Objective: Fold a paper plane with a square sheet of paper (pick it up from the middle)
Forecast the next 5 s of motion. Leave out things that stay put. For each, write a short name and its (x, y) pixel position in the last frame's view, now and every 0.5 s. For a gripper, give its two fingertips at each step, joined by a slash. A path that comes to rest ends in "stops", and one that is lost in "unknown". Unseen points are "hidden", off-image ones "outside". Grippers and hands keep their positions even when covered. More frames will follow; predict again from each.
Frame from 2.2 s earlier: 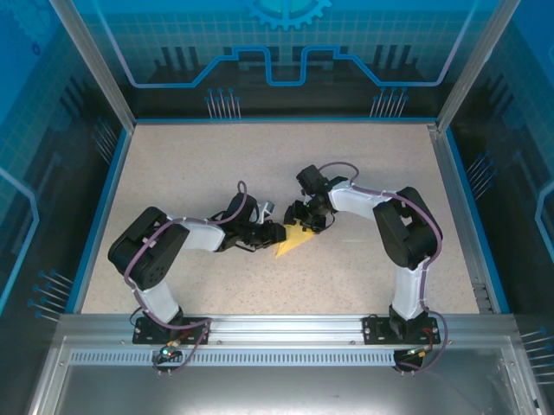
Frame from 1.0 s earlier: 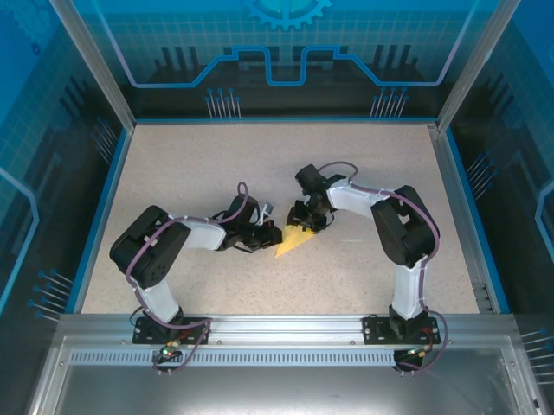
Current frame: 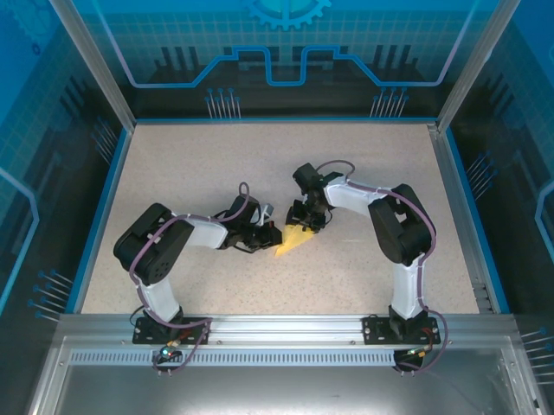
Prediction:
robot's right gripper: (292, 227)/(305, 231) (291, 225)/(305, 229) (293, 214)/(298, 215) (285, 234)/(285, 234) (285, 237)/(286, 237) (290, 227)/(291, 227) (295, 220)/(296, 220) (306, 205)/(307, 206) (306, 195)/(307, 195) (288, 232)/(288, 232) (288, 234)/(288, 234)

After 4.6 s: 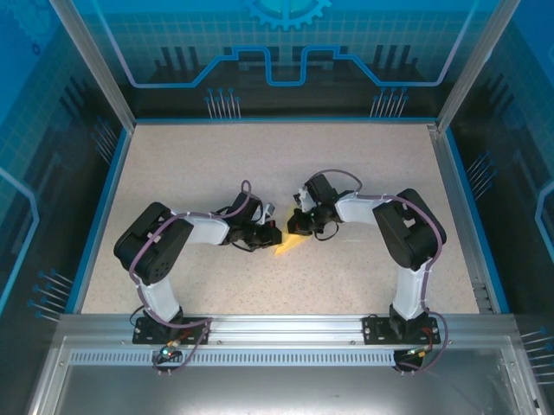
robot's left gripper: (281, 242)/(281, 242) (281, 242)/(281, 242) (280, 242)/(281, 242) (280, 242)/(281, 242) (281, 242)/(281, 242) (280, 242)/(281, 242) (286, 230)/(289, 229) (286, 239)/(287, 239) (287, 243)/(288, 243) (285, 245)/(286, 245) (281, 250)/(282, 250)
robot's right gripper: (288, 233)/(288, 233) (288, 233)/(289, 233) (301, 220)/(301, 220) (320, 199)/(320, 199) (292, 224)/(293, 224) (290, 230)/(290, 230) stops

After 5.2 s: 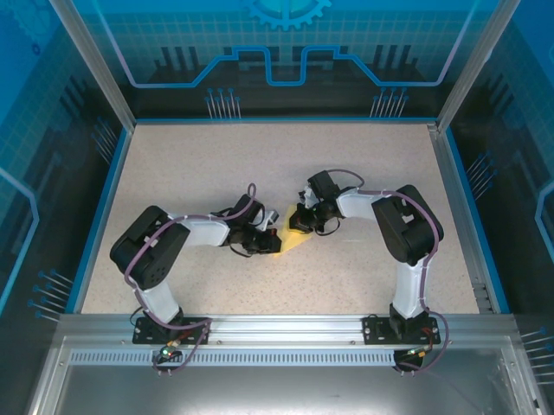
yellow folded paper: (296, 227) (296, 227) (296, 227) (296, 227) (296, 227) (296, 227) (296, 227) (295, 223) (294, 220) (286, 197) (284, 193)
robot's left gripper: (280, 251)/(281, 251) (276, 256)/(277, 256) (280, 246)/(281, 246) (287, 244)/(287, 244) (284, 246)/(284, 246) (272, 255)/(274, 255) (266, 237)/(278, 233) (261, 234)/(276, 229) (250, 234)/(268, 221) (265, 219)/(276, 205) (274, 211)/(277, 204)
robot's right gripper: (290, 231)/(290, 231) (290, 231)/(290, 231) (290, 231)/(290, 231) (290, 231)/(290, 231) (290, 231)/(290, 231) (289, 229)/(291, 230) (300, 203)/(311, 206) (296, 216)/(306, 219) (288, 216)/(289, 216) (284, 189)/(284, 189) (281, 186)/(282, 186)

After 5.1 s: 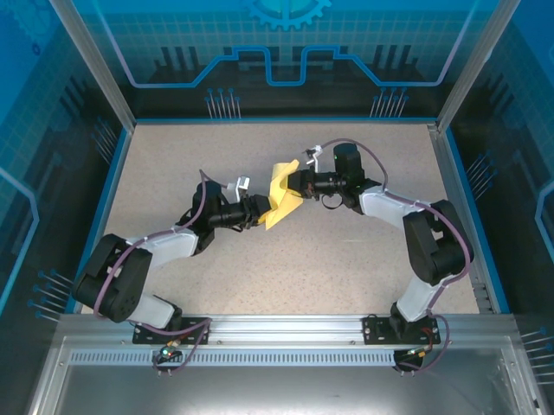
yellow folded paper: (284, 192) (265, 198) (241, 204) (244, 217) (243, 217) (243, 217) (246, 216) (264, 220) (266, 220) stops
robot's left gripper: (275, 210)/(277, 206) (270, 208)/(270, 207) (236, 209)/(237, 209) (243, 228)/(250, 230) (234, 214)/(257, 209) (197, 231)/(218, 215) (211, 232)/(229, 215) (220, 231)/(237, 215) (228, 236)/(244, 220) (237, 235)/(252, 220) (251, 236)/(261, 224)
robot's right gripper: (281, 186)/(282, 186) (292, 182)/(299, 189) (325, 193)/(342, 200) (333, 199)/(352, 206) (302, 209)/(320, 210) (236, 235)/(248, 233) (243, 232)/(255, 230) (271, 234)/(280, 231) (264, 223)/(273, 221) (267, 226)/(277, 225) (272, 221)/(280, 223)

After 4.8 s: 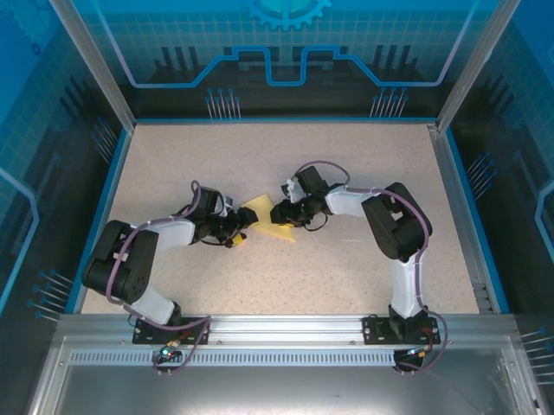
robot's left gripper: (245, 236)/(258, 223) (257, 233)/(263, 226) (261, 222)/(262, 221) (263, 223)/(264, 223) (263, 223)/(263, 223) (262, 224)/(263, 224) (262, 224)/(263, 224) (247, 220)/(255, 210) (239, 225)/(248, 213) (248, 225)/(250, 222) (257, 221)/(258, 220)
robot's right gripper: (271, 222)/(279, 224) (272, 220)/(280, 223) (273, 221)/(280, 223) (281, 214)/(294, 209) (275, 241)/(284, 229) (269, 237)/(278, 226) (269, 229)/(274, 224) stops

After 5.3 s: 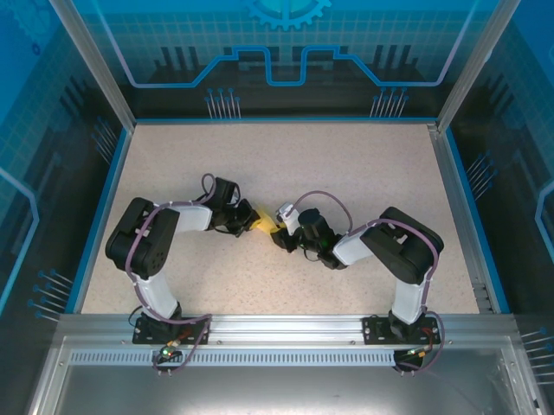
robot's left gripper: (258, 222)/(259, 222) (259, 222)/(259, 222) (257, 223)/(258, 222) (246, 222)/(248, 219) (247, 220)/(249, 218) (250, 219)/(251, 218) (254, 216)/(255, 215) (254, 219)/(255, 218) (254, 218)/(256, 217) (253, 217)/(254, 216) (249, 221)/(251, 220)
robot's right gripper: (272, 231)/(277, 227) (273, 226)/(278, 222) (271, 230)/(273, 228) (270, 229)/(271, 229) (265, 231)/(267, 231) (264, 233)/(265, 232) (263, 233)/(266, 232) (264, 230)/(269, 228) (265, 229)/(267, 229) (259, 232)/(260, 231) (257, 234)/(258, 234)

